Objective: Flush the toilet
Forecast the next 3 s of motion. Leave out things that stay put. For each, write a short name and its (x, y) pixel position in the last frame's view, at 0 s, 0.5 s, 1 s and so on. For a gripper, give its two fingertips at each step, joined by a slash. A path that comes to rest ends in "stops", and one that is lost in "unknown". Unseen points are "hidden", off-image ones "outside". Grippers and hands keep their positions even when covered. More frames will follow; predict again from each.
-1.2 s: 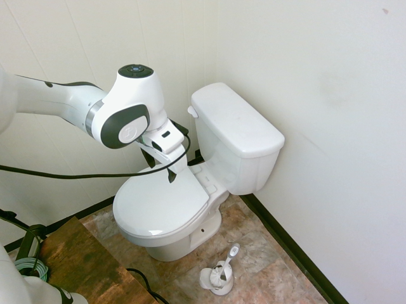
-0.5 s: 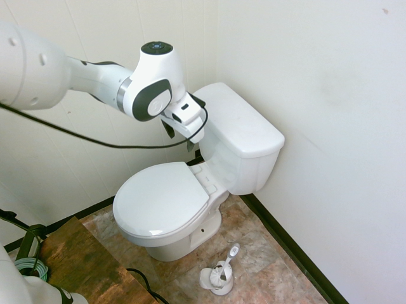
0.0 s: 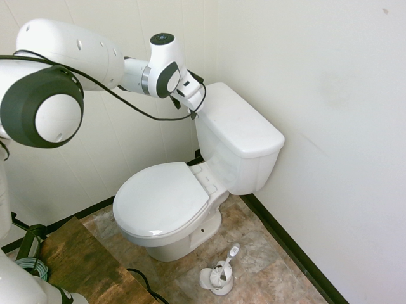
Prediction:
robot gripper: (178, 109)/(193, 120) (181, 101)/(194, 112) (183, 100)/(192, 109) (186, 104)/(191, 108) (189, 106)/(190, 108) (190, 112)/(191, 114) (190, 113)/(191, 115)

